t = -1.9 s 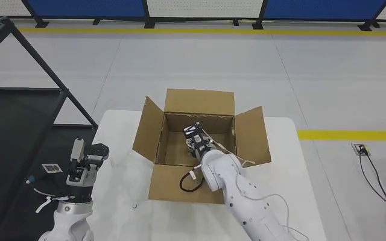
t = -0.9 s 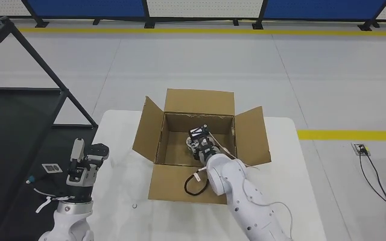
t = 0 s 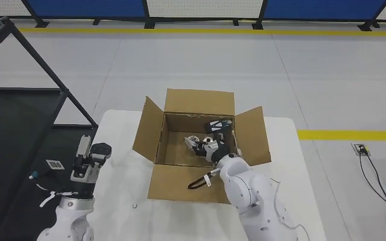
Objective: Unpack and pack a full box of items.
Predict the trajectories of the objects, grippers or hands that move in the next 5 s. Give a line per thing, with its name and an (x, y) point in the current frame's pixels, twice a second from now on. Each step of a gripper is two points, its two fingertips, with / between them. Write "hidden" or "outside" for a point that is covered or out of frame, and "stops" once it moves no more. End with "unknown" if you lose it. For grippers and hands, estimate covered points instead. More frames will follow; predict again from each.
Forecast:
robot's left gripper: (104, 145)/(84, 136) (134, 142)/(133, 130) (155, 145)/(162, 135) (167, 146)/(177, 136) (170, 147)/(181, 136) (170, 148)/(181, 136) (171, 148)/(182, 134) (172, 146)/(182, 133) (152, 141)/(154, 129) (136, 162)/(134, 151) (142, 182)/(146, 172)
robot's right gripper: (184, 140)/(217, 131) (227, 124)/(247, 124) (267, 118)/(276, 129) (249, 125)/(258, 133) (224, 127)/(229, 133) (206, 134)/(217, 137) (202, 140)/(217, 139) (204, 136)/(217, 135) (215, 119)/(225, 125) (219, 98)/(231, 109) (230, 85)/(243, 101)

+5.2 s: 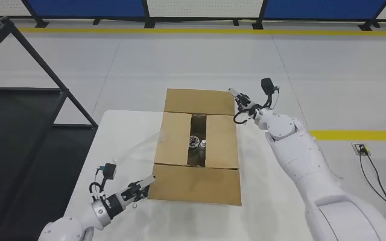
robot's left gripper: (147, 185)/(153, 176) (148, 186)/(153, 176) (151, 188)/(159, 179) (151, 185)/(155, 176) (153, 179)/(152, 171) (152, 164)/(154, 157) (166, 153)/(175, 145) (177, 147)/(192, 140) (182, 141)/(201, 134) (185, 141)/(205, 135) (184, 141)/(205, 134)
robot's right gripper: (229, 89)/(242, 104) (229, 89)/(242, 104) (226, 91)/(240, 106) (224, 94)/(235, 109) (226, 93)/(234, 105) (224, 94)/(231, 103) (220, 104)/(229, 112) (213, 105)/(226, 122) (213, 108)/(223, 127) (215, 114)/(224, 132) (217, 110)/(224, 129)

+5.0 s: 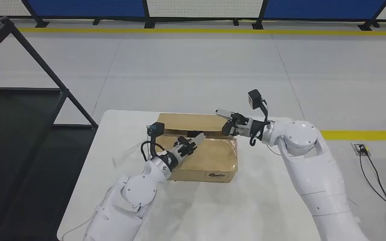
clear tape strip: (136, 148) (136, 148) (136, 148) (136, 148) (136, 147) (136, 146) (135, 142) (133, 132) (131, 129) (132, 136) (131, 137)
robot's left gripper: (184, 141)/(205, 134) (169, 130)/(181, 118) (130, 145)/(124, 127) (133, 156)/(127, 134) (145, 155)/(137, 131) (151, 148)/(141, 123) (148, 144)/(136, 120) (141, 131)/(123, 108) (138, 128)/(117, 105) (141, 145)/(127, 120) (138, 146)/(124, 120)
robot's right gripper: (217, 110)/(224, 129) (217, 116)/(223, 135) (215, 118)/(222, 136) (213, 121)/(221, 138) (211, 126)/(220, 141) (209, 127)/(219, 141) (212, 118)/(221, 135) (213, 116)/(222, 134) (214, 115)/(222, 133) (213, 117)/(222, 134) (211, 118)/(220, 136)

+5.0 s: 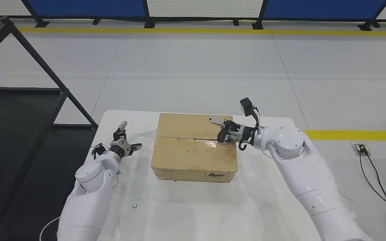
clear tape strip: (131, 137) (131, 131) (128, 119) (124, 114) (123, 113) (124, 113) (124, 113) (131, 114) (146, 114) (158, 114) (165, 114)
robot's left gripper: (138, 146)/(124, 120) (146, 136)/(132, 110) (144, 120)/(119, 100) (137, 114)/(107, 98) (134, 112)/(104, 96) (133, 111)/(105, 96) (135, 110)/(108, 95) (141, 109)/(118, 94) (161, 110)/(148, 95) (174, 114)/(169, 98) (186, 117)/(192, 104)
robot's right gripper: (211, 118)/(220, 136) (213, 121)/(222, 138) (211, 121)/(221, 138) (210, 120)/(220, 137) (211, 119)/(220, 137) (210, 119)/(220, 138) (209, 120)/(218, 138) (209, 120)/(218, 138) (216, 118)/(223, 137) (227, 117)/(231, 136) (227, 118)/(232, 137)

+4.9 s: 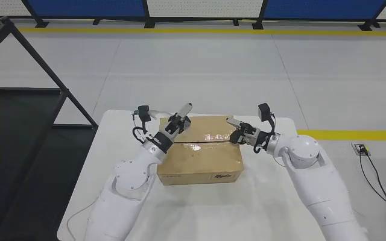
clear tape strip: (164, 114) (171, 115) (174, 117) (176, 119) (178, 121) (180, 123) (183, 125) (186, 126) (192, 127) (196, 128) (198, 131)
robot's left gripper: (185, 117)/(189, 103) (190, 120)/(199, 106) (191, 121)/(205, 112) (185, 119)/(206, 115) (183, 118)/(208, 119) (182, 121)/(211, 123) (182, 121)/(212, 124) (189, 123)/(219, 128) (195, 121)/(226, 127) (197, 122)/(229, 129) (202, 121)/(234, 131)
robot's right gripper: (227, 118)/(233, 137) (227, 118)/(232, 137) (226, 118)/(231, 137) (226, 118)/(231, 137) (226, 118)/(231, 137) (228, 119)/(232, 138) (226, 119)/(232, 135) (229, 119)/(234, 135) (239, 121)/(241, 136) (246, 124)/(246, 139) (248, 124)/(247, 139)

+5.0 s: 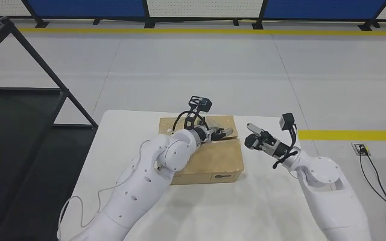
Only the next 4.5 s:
clear tape strip: (198, 131) (198, 134) (198, 138) (198, 142) (198, 143) stops
robot's left gripper: (202, 121)/(234, 131) (205, 126)/(236, 130) (210, 126)/(241, 130) (211, 123)/(243, 126) (192, 102)/(213, 95) (123, 123)/(118, 107) (143, 135)/(141, 121) (157, 136)/(152, 116) (166, 134)/(165, 113) (166, 135)/(164, 113)
robot's right gripper: (248, 124)/(247, 139) (252, 125)/(250, 140) (253, 125)/(250, 141) (256, 126)/(252, 141) (266, 125)/(261, 136) (262, 127)/(260, 137) (240, 133)/(255, 135) (235, 139)/(249, 138) (237, 145)/(251, 139) (223, 141)/(252, 134)

